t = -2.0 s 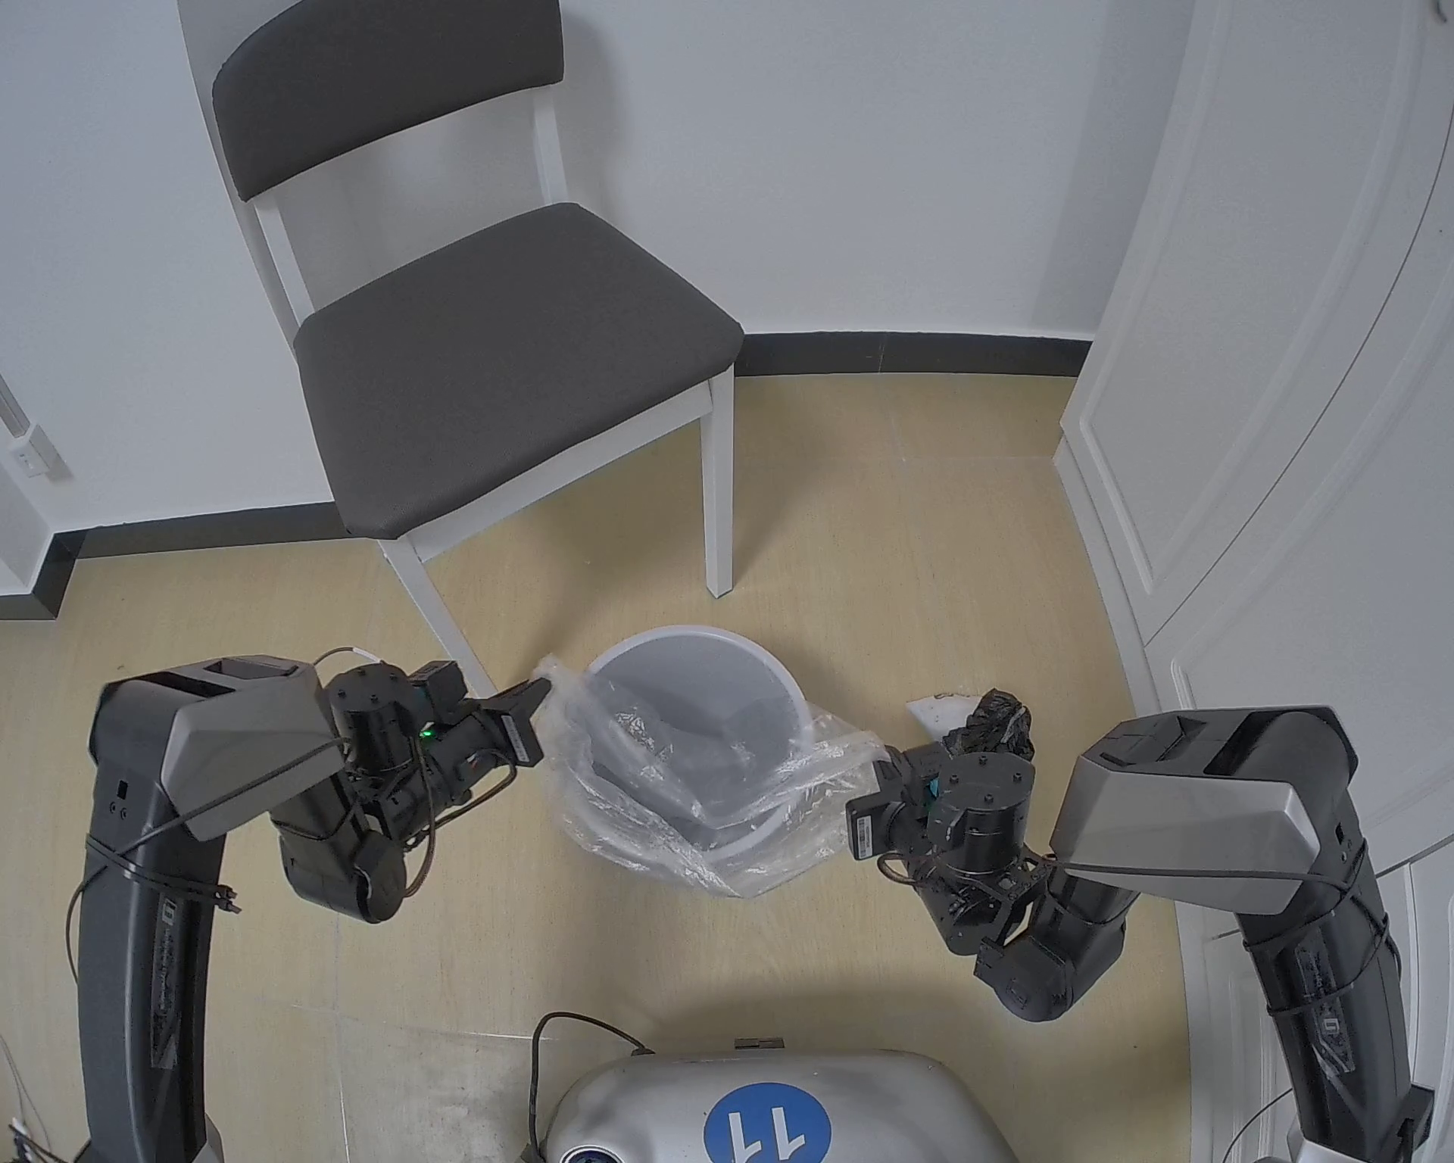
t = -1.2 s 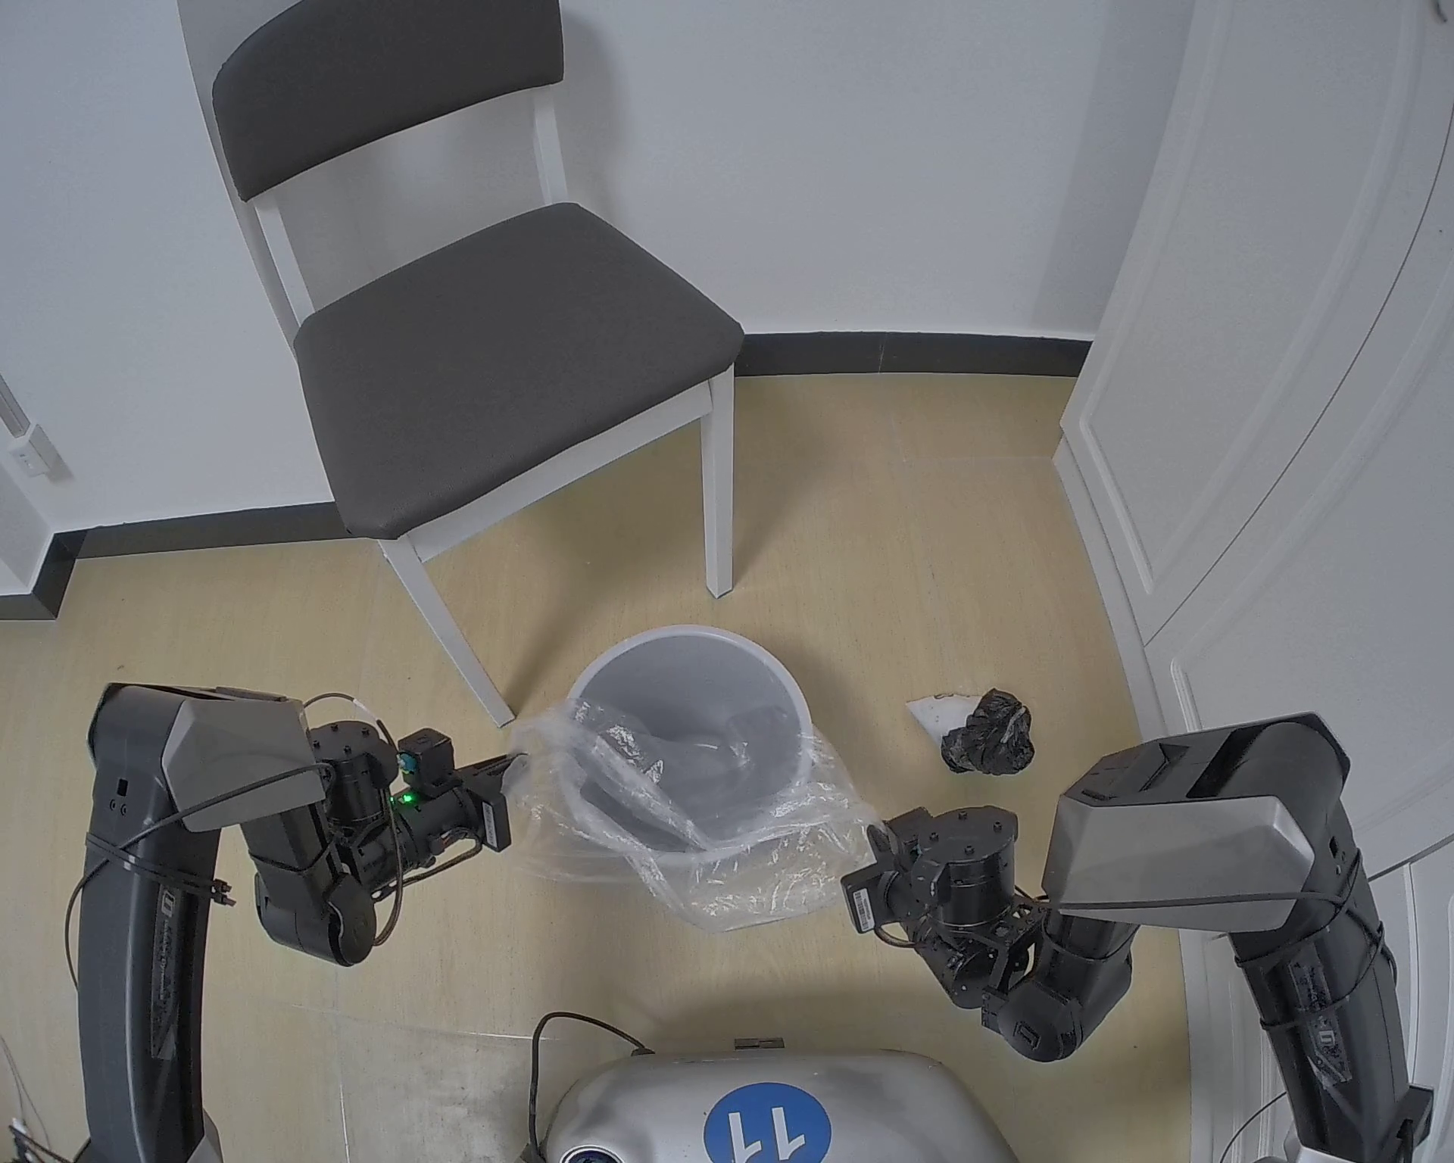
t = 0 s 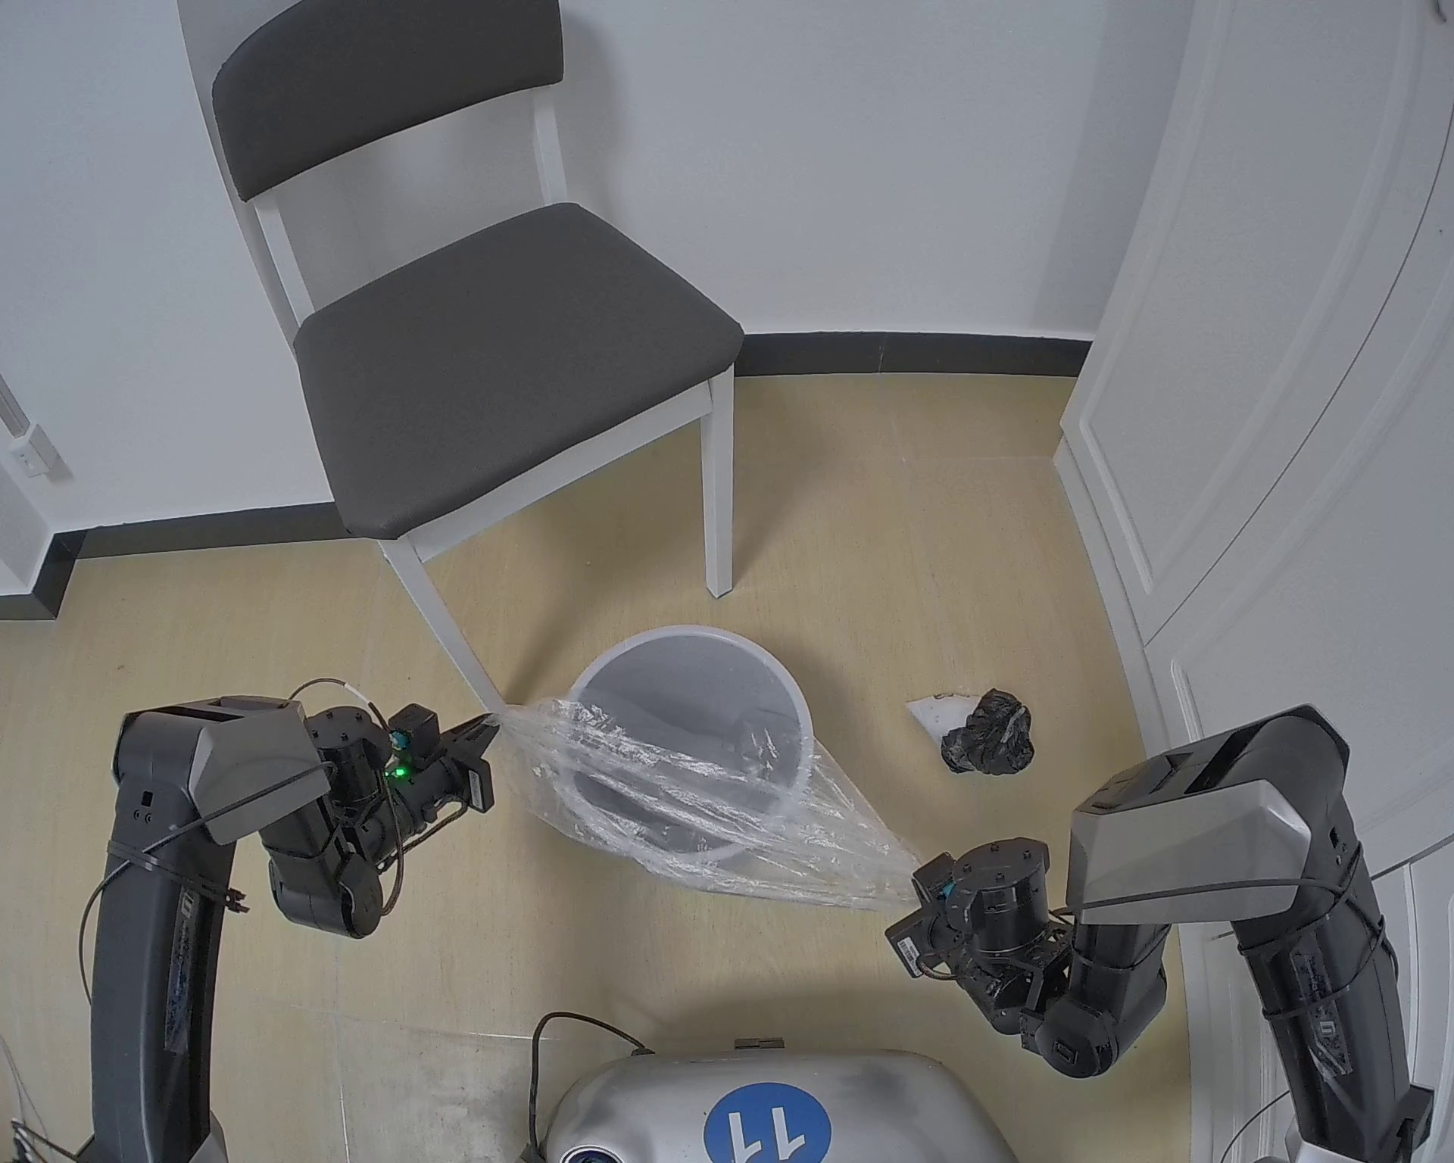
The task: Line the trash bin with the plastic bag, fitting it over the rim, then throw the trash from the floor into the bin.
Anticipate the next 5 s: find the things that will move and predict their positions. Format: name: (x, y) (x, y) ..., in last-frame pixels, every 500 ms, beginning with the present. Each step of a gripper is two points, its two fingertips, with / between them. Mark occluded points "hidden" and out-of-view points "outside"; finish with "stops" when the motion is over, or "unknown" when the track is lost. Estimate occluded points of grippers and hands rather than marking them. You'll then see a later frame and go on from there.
robot's left gripper: (493, 722)/(497, 724) (493, 733)/(497, 734) (489, 723)/(493, 725) (469, 722)/(508, 741) (415, 699)/(497, 754) (382, 654)/(469, 732) (394, 666)/(480, 759) (400, 680)/(484, 774) (405, 693)/(486, 789) stops
robot's right gripper: (922, 878)/(927, 875) (881, 878)/(946, 838) (858, 891)/(956, 822) (853, 886)/(953, 815) (853, 879)/(954, 808) (808, 853)/(914, 793) (733, 828)/(845, 786) (730, 836)/(838, 798) (725, 847)/(829, 811) (781, 820)/(790, 817) (780, 726)/(786, 725)

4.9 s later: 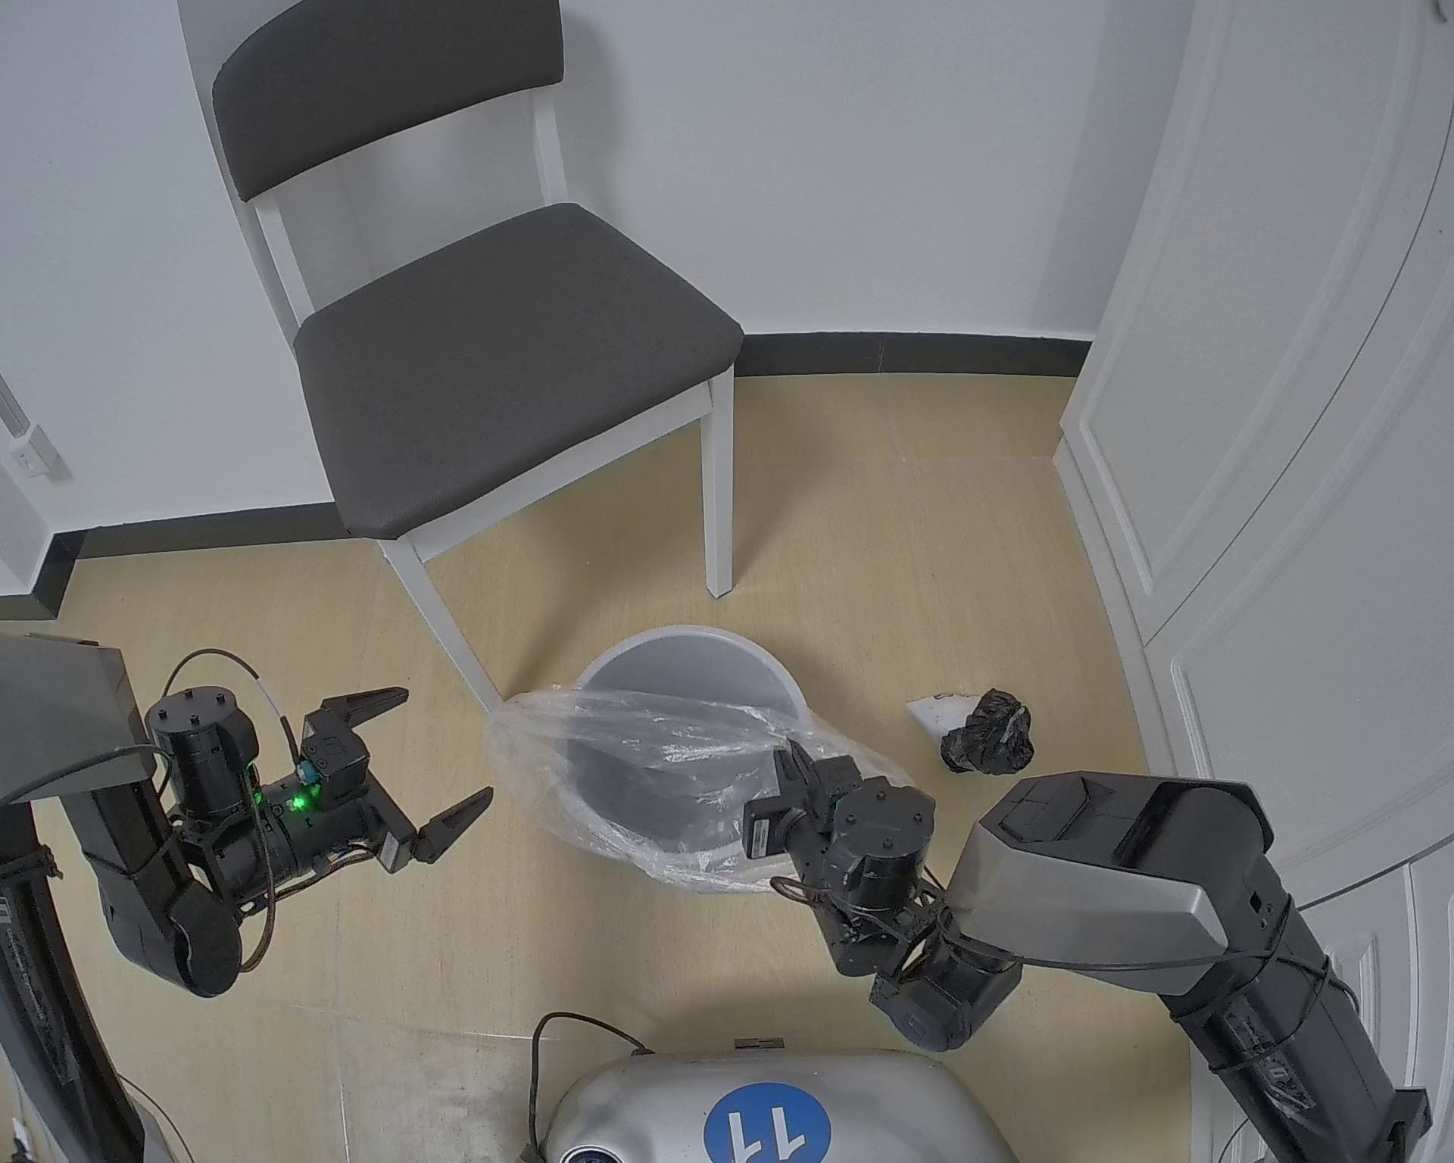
clear plastic bag: (693, 784) (701, 766) (709, 749) stops
robot's left gripper: (407, 699)/(488, 794) (407, 698)/(487, 793) (406, 697)/(487, 792) (406, 697)/(487, 791) (407, 700)/(487, 794) (423, 702)/(504, 799) (498, 716)/(575, 821) (600, 683)/(676, 777) (613, 679)/(689, 761) (602, 680)/(672, 747) (606, 655)/(610, 659)
robot's right gripper: (783, 749)/(789, 748) (797, 671)/(803, 671) (835, 631)/(841, 632) (840, 636)/(849, 638) (785, 654)/(889, 664) (790, 706)/(899, 693) (812, 676)/(929, 656) (824, 652)/(942, 633) (827, 640)/(945, 623) (828, 636)/(946, 621) (813, 665)/(929, 646)

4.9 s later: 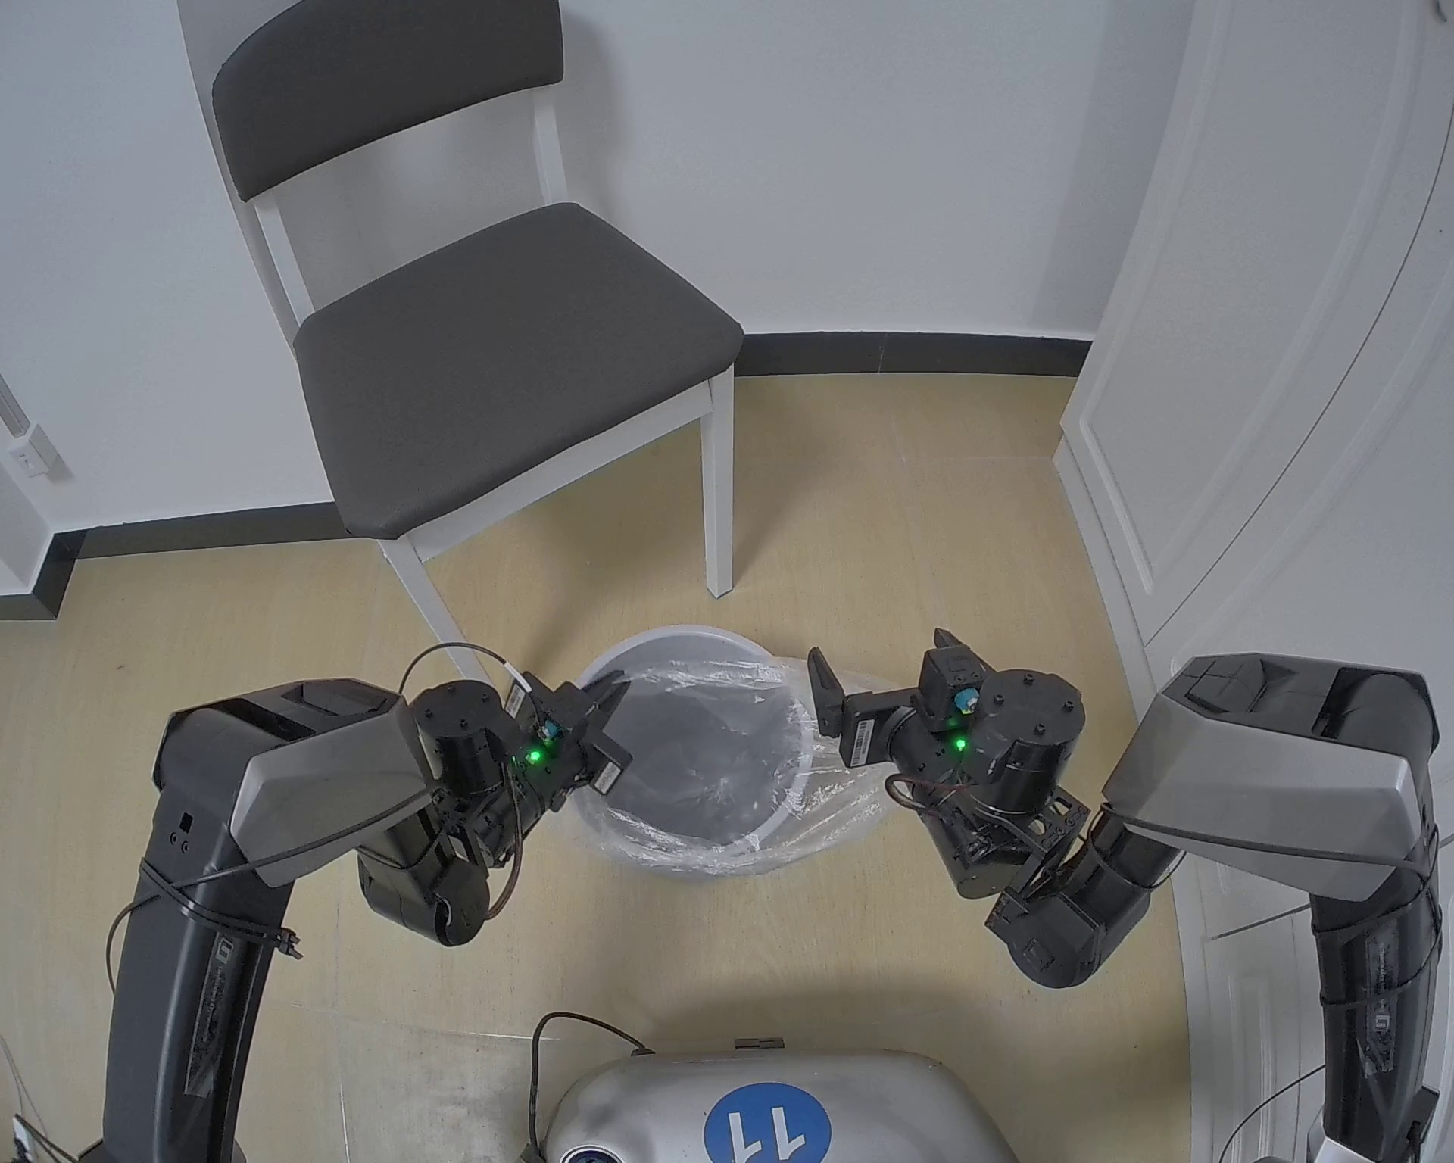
clear plastic bag: (711, 761) (706, 734) (704, 722) (706, 721) (705, 723) (702, 725) (700, 725) (698, 719) (702, 720) (704, 720) (704, 731)
robot's left gripper: (620, 679)/(625, 683) (572, 599)/(577, 602) (565, 573)/(571, 575) (566, 563)/(571, 563) (520, 583)/(615, 606) (464, 580)/(558, 621) (457, 583)/(551, 626) (472, 583)/(565, 627) (504, 598)/(596, 641) (510, 598)/(600, 628) (500, 596)/(588, 614)
robot's right gripper: (819, 656)/(936, 638) (801, 683)/(916, 663) (799, 688)/(914, 667) (798, 691)/(912, 670) (798, 691)/(912, 671) (800, 696)/(914, 675) (828, 699)/(937, 678) (841, 645)/(946, 639) (853, 630)/(955, 633) stops

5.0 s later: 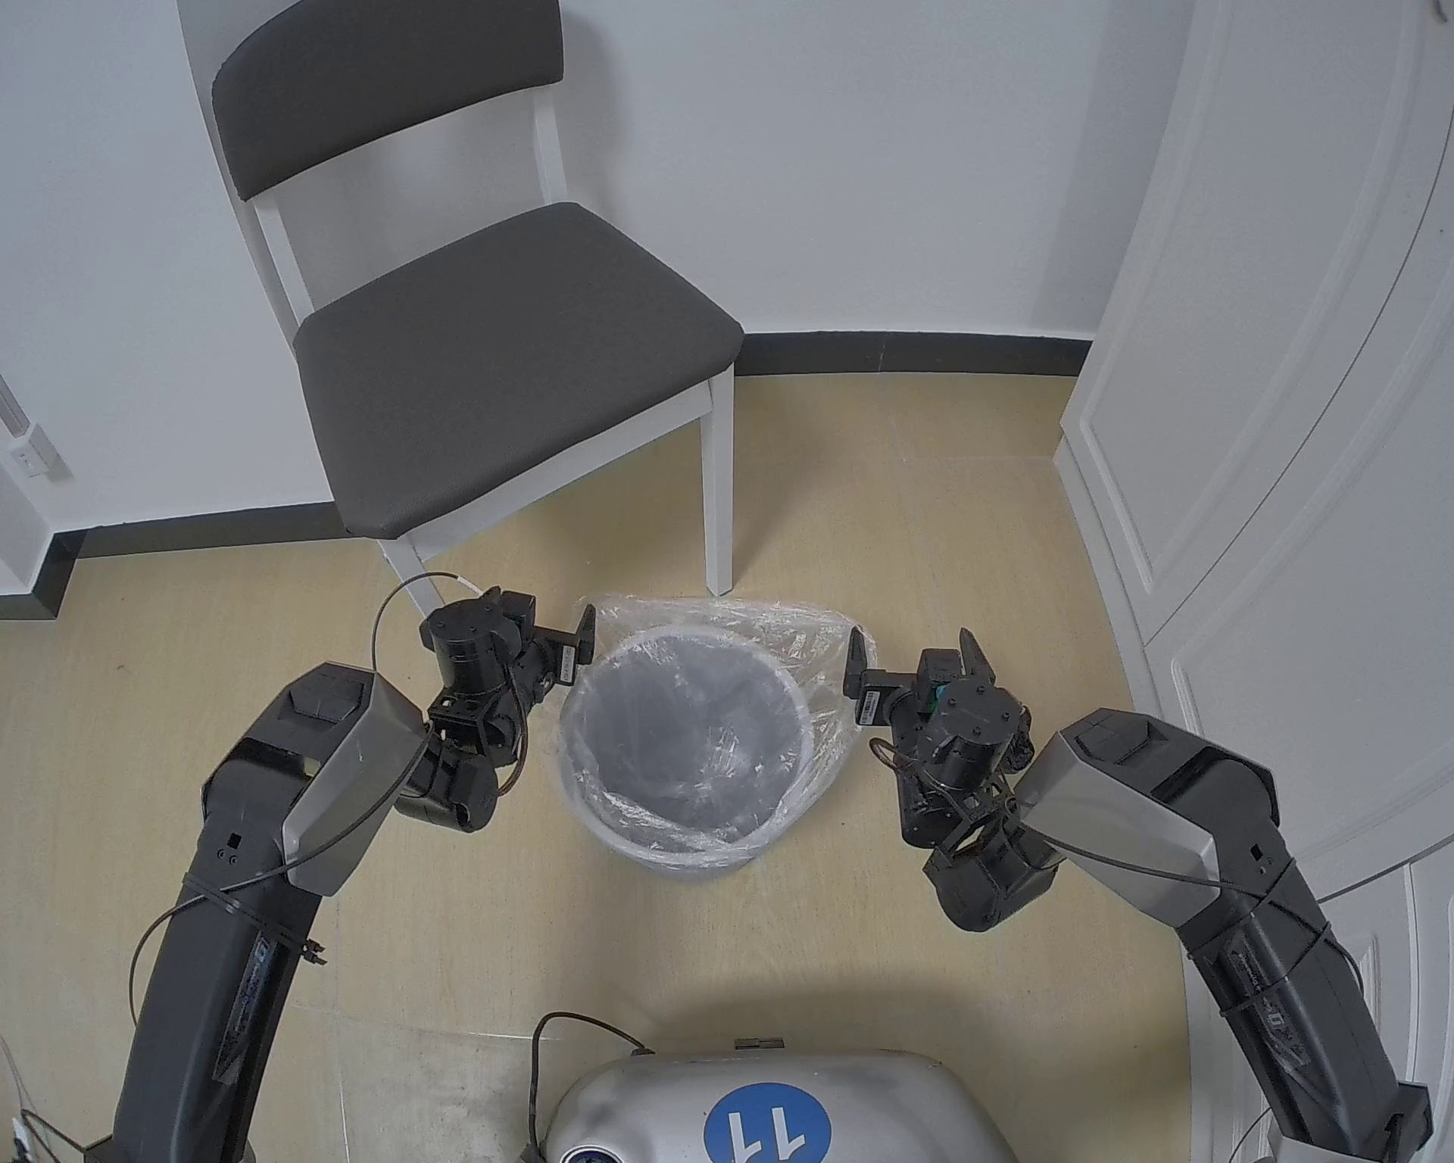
clear plastic bag: (704, 731) (701, 741) (697, 748) (693, 744) (696, 749) (697, 753) stops
robot's left gripper: (500, 596)/(588, 614) (497, 602)/(585, 620) (492, 614)/(579, 632) (479, 621)/(566, 641) (469, 613)/(560, 641) (457, 655)/(545, 690) (472, 686)/(555, 719) (479, 711)/(561, 742) (473, 715)/(553, 744) (459, 733)/(539, 754) (448, 732)/(525, 752)
robot's right gripper: (861, 633)/(961, 636) (864, 674)/(958, 676) (867, 711)/(959, 714) (872, 700)/(968, 700) (863, 714)/(963, 702) (863, 735)/(961, 723) (848, 755)/(941, 755) (847, 752)/(936, 767) (847, 745)/(935, 762) (847, 733)/(936, 752) (830, 730)/(918, 752)

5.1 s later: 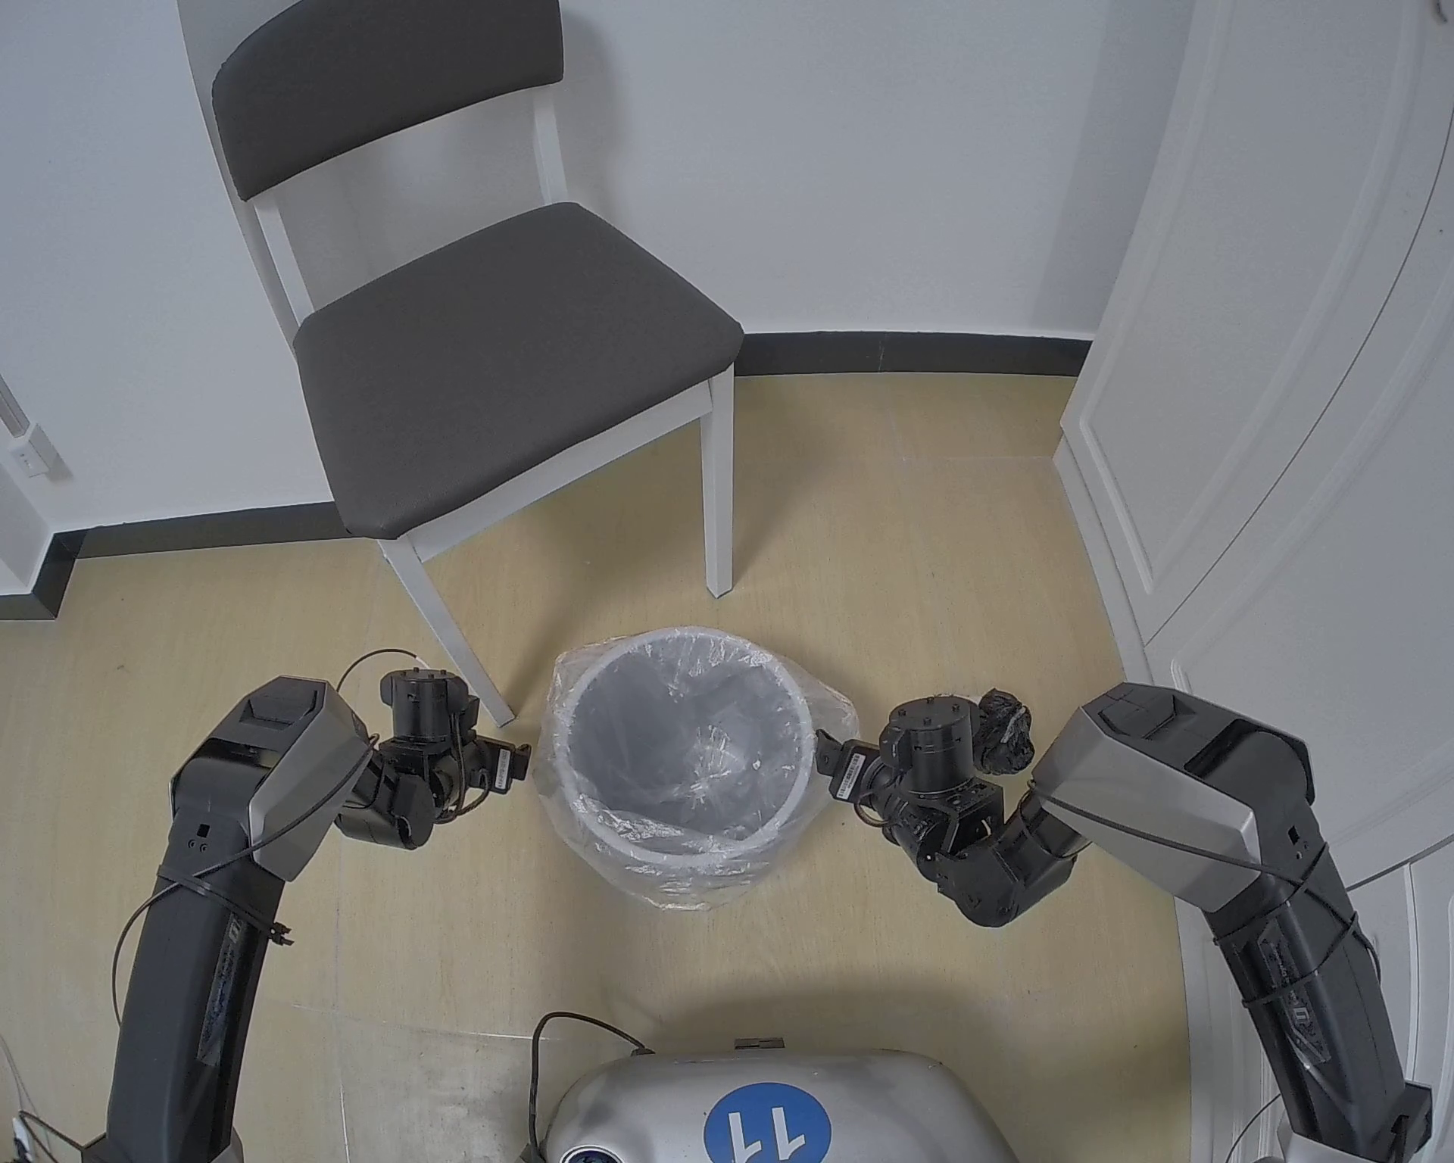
robot's left gripper: (447, 732)/(524, 751) (445, 731)/(523, 751) (450, 731)/(527, 750) (442, 704)/(520, 725) (425, 652)/(508, 681) (464, 665)/(561, 674) (520, 742)/(621, 759) (529, 785)/(615, 807) (563, 799)/(568, 801) (566, 821)/(571, 823) (582, 778)/(587, 779)
robot's right gripper: (825, 737)/(912, 758) (821, 726)/(907, 737) (819, 765)/(902, 769) (843, 750)/(928, 756) (883, 736)/(975, 744) (884, 789)/(983, 787) (882, 861)/(993, 824) (890, 846)/(1002, 811) stops

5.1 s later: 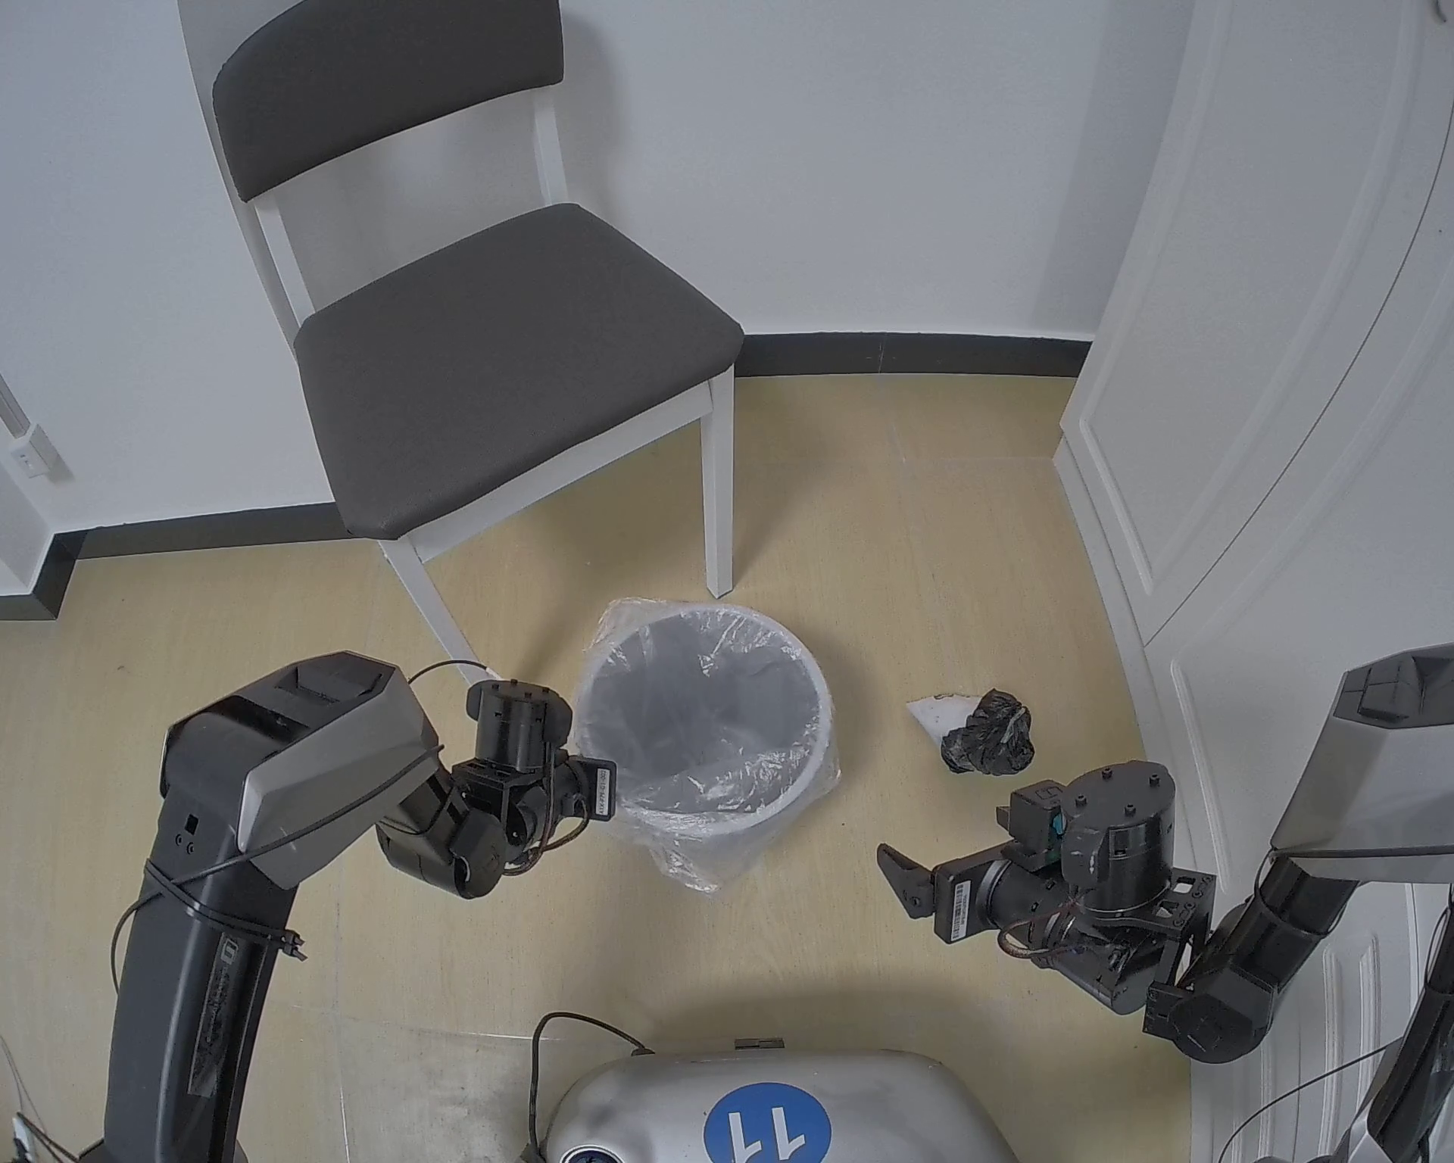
robot's left gripper: (583, 764)/(588, 765) (573, 785)/(578, 785) (566, 795)/(570, 796) (520, 802)/(599, 827) (491, 776)/(566, 813) (522, 784)/(596, 828) (530, 830)/(612, 873) (533, 790)/(623, 813) (523, 785)/(600, 829) (460, 754)/(538, 799) (500, 737)/(587, 756)
robot's right gripper: (888, 851)/(1000, 815) (887, 854)/(999, 818) (884, 869)/(995, 832) (883, 874)/(993, 836) (872, 868)/(982, 831) (863, 892)/(972, 852) (863, 897)/(971, 857) (864, 898)/(972, 858) (865, 901)/(974, 860) (864, 891)/(972, 853) (862, 809)/(969, 790)

